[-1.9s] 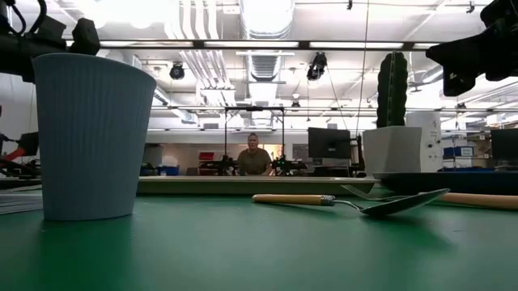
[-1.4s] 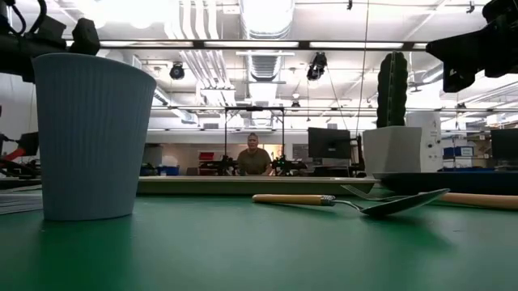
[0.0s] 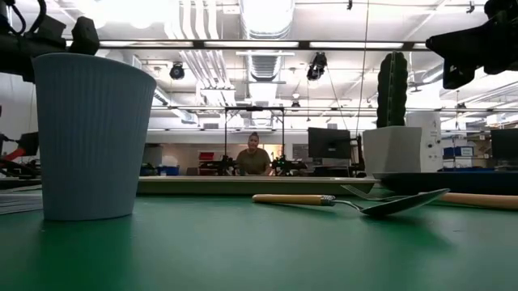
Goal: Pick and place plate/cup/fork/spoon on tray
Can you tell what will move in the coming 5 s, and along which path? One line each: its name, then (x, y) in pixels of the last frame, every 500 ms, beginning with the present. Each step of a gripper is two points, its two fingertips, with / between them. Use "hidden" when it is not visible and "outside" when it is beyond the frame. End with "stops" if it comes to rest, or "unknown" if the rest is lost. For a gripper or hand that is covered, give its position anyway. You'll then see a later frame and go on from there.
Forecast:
dark blue plate: (460, 183) (460, 183) (460, 183) (460, 183) (460, 183) (460, 183) (460, 183) (460, 183) (460, 183) (456, 176) (448, 160)
robot's left gripper: (118, 76)/(118, 76) (127, 40)/(127, 40) (132, 39)/(132, 39) (137, 49)/(137, 49) (134, 48)/(134, 48) (138, 61)/(138, 61) (143, 67)/(143, 67) stops
robot's right gripper: (432, 47)/(432, 47) (432, 14)/(432, 14) (406, 4)/(406, 4) (427, 63)/(427, 63) (437, 72)/(437, 72) (438, 90)/(438, 90) (434, 122)/(433, 122) (423, 135)/(421, 133) (419, 176)/(418, 173) (420, 179)/(420, 179) (421, 147)/(421, 147)

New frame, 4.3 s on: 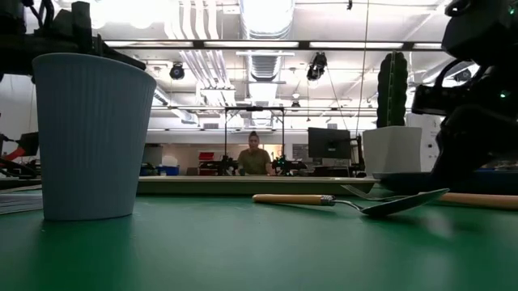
dark blue plate: (460, 183) (452, 167) (422, 149) (360, 128) (280, 137) (206, 153) (202, 169) (202, 175) stops
robot's right gripper: (422, 181)/(422, 180) (420, 169)/(420, 169) (407, 106)/(407, 106) (352, 97)/(352, 97) (257, 110)/(257, 110) (203, 135)/(203, 135) (197, 158)/(197, 158) (199, 151)/(202, 148) (193, 65)/(197, 71) (154, 37)/(162, 51) (130, 69)/(141, 82)

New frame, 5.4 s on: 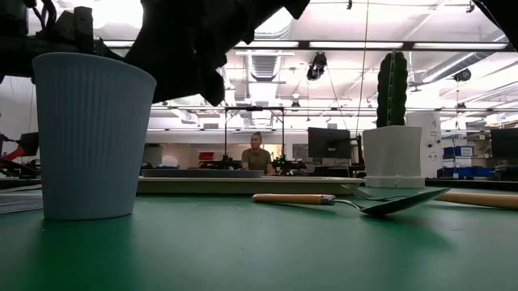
light blue ribbed cup: (92, 136) (117, 126) (172, 114) (251, 121) (280, 144) (288, 159) (290, 160) stops
robot's right gripper: (132, 88)/(143, 99) (139, 108)/(139, 108) (189, 96)/(189, 96) (254, 96)/(254, 96) (286, 123)/(286, 123) (291, 135)/(291, 135) (289, 130)/(293, 130) (292, 90)/(296, 92) (306, 81)/(309, 85) (403, 151)/(407, 151) (431, 191)/(436, 189)

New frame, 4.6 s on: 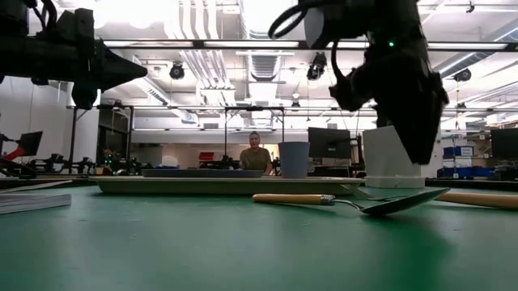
fork with wooden handle: (445, 198) (444, 198) (442, 197) (390, 131) (277, 76) (257, 45) (263, 45) (273, 42) (273, 44) (272, 45) (289, 64)
robot's left gripper: (145, 75)/(145, 75) (145, 75)/(145, 75) (145, 75)/(145, 75) (145, 75)/(145, 75) (145, 72)/(145, 72) (145, 20)/(145, 20) (195, 24)/(195, 24) (226, 53)/(226, 49) (244, 60)/(249, 47) (254, 60)/(260, 48) (233, 63)/(242, 56)
robot's right gripper: (412, 161)/(416, 161) (432, 197)/(437, 196) (423, 199)/(424, 199) (357, 129)/(359, 130) (273, 65)/(276, 66) (251, 22)/(253, 24) (265, 32)/(267, 34) (275, 17)/(278, 19) (274, 27)/(276, 29) (273, 30)/(275, 32) (287, 47)/(290, 49)

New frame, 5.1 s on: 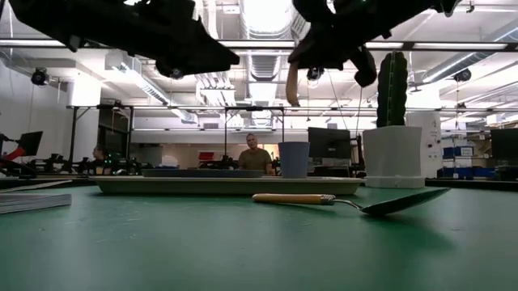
fork with wooden handle: (294, 69) (295, 86) (318, 112) (326, 133) (321, 149) (329, 168) (325, 173) (321, 175) hidden hidden hidden
robot's left gripper: (229, 65)/(237, 58) (201, 71)/(210, 67) (190, 75)/(200, 72) (188, 80)/(198, 78) (187, 82)/(196, 81) (186, 82)/(196, 81) (186, 81)/(196, 81) (186, 81)/(196, 81) (186, 81)/(196, 81) (186, 81)/(196, 81) (190, 79)/(198, 78)
robot's right gripper: (292, 54)/(295, 56) (292, 77)/(294, 79) (308, 106)/(311, 107) (323, 132)/(326, 132) (319, 141)/(322, 141) (321, 157)/(324, 157) (318, 158)/(321, 158) (312, 174)/(315, 174) (307, 171)/(320, 172) (288, 121)/(302, 127) (294, 82)/(304, 90)

